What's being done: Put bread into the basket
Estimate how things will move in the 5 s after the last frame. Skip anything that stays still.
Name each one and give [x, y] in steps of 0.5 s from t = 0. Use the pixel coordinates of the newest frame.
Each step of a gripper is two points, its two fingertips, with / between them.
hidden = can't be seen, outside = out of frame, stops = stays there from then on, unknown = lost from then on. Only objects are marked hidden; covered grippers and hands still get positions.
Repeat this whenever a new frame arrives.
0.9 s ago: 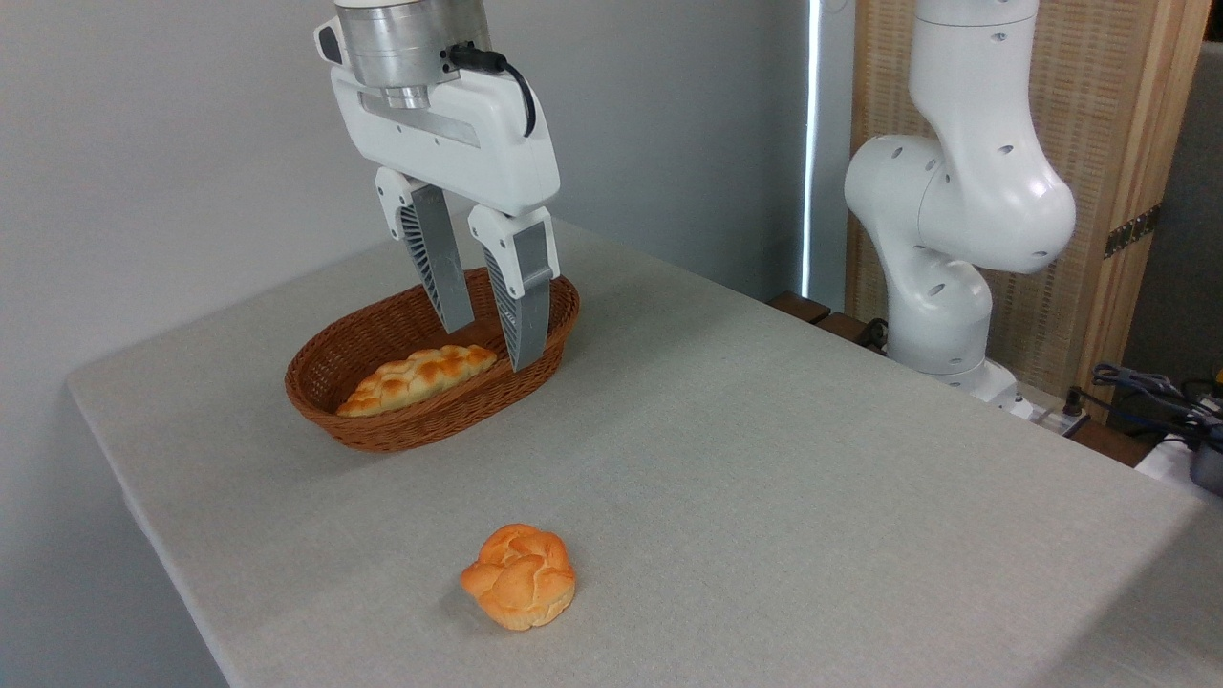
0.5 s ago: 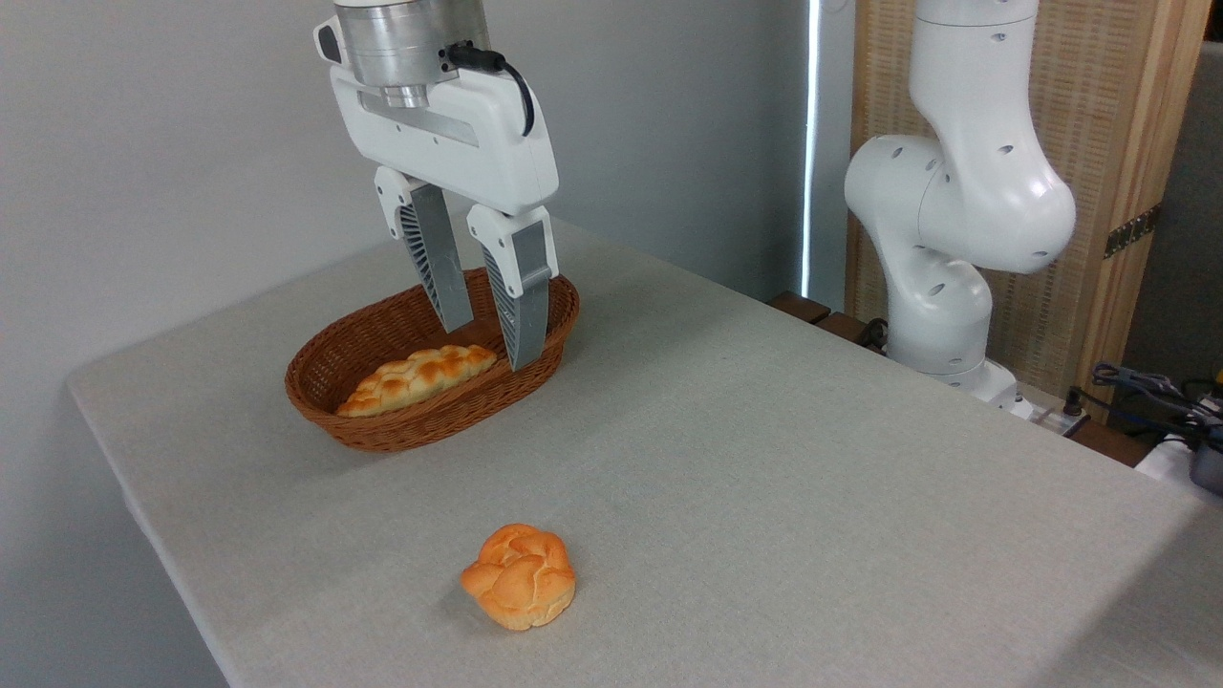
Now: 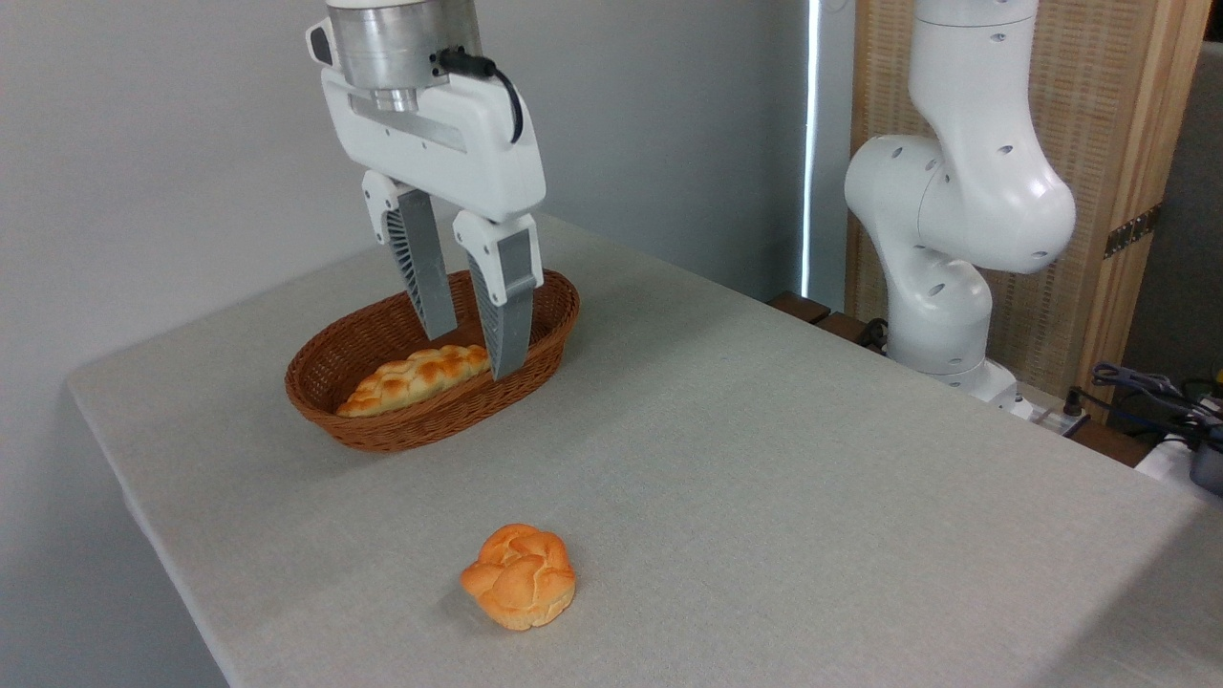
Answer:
round knotted bread roll: [520, 577] [520, 577] [520, 577] [520, 577] [520, 577] [520, 577] [520, 577] [520, 578] [516, 558] [498, 451] [480, 344]
white gripper with grey fingers: [441, 336]/[506, 375] [415, 403]/[478, 449] [470, 458]/[536, 504] [503, 508]/[571, 555] [501, 535]/[570, 583] [498, 540]/[567, 589] [495, 545]/[564, 594] [501, 550]/[556, 590] [504, 533]/[546, 564] [489, 425]/[526, 453] [475, 318]/[507, 341]

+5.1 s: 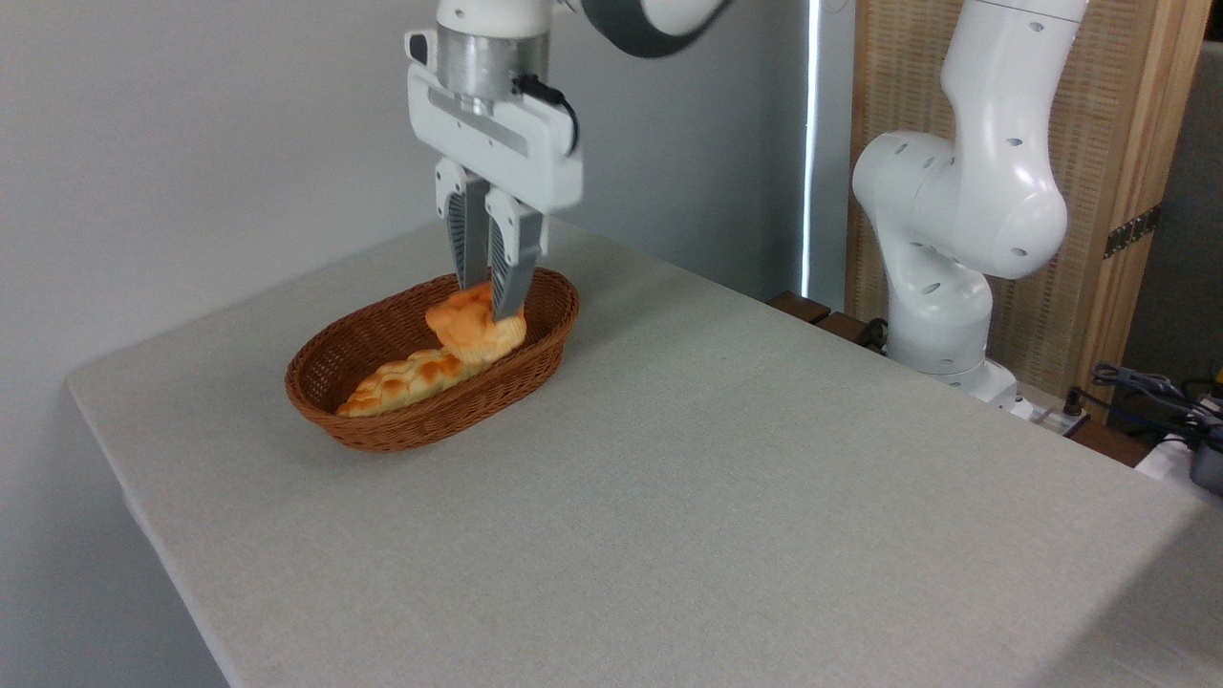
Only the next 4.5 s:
round knotted bread roll: [476, 323] [490, 280] [498, 288] [500, 301] [499, 317] stops
white gripper with grey fingers: [472, 296]/[503, 319] [488, 258]/[509, 276] [496, 267]/[515, 284] [495, 266]/[519, 290] [463, 264]/[501, 299] [423, 288]/[481, 330] [433, 316]/[504, 359] [445, 314]/[515, 357] [450, 322]/[517, 364] [454, 329]/[519, 371]

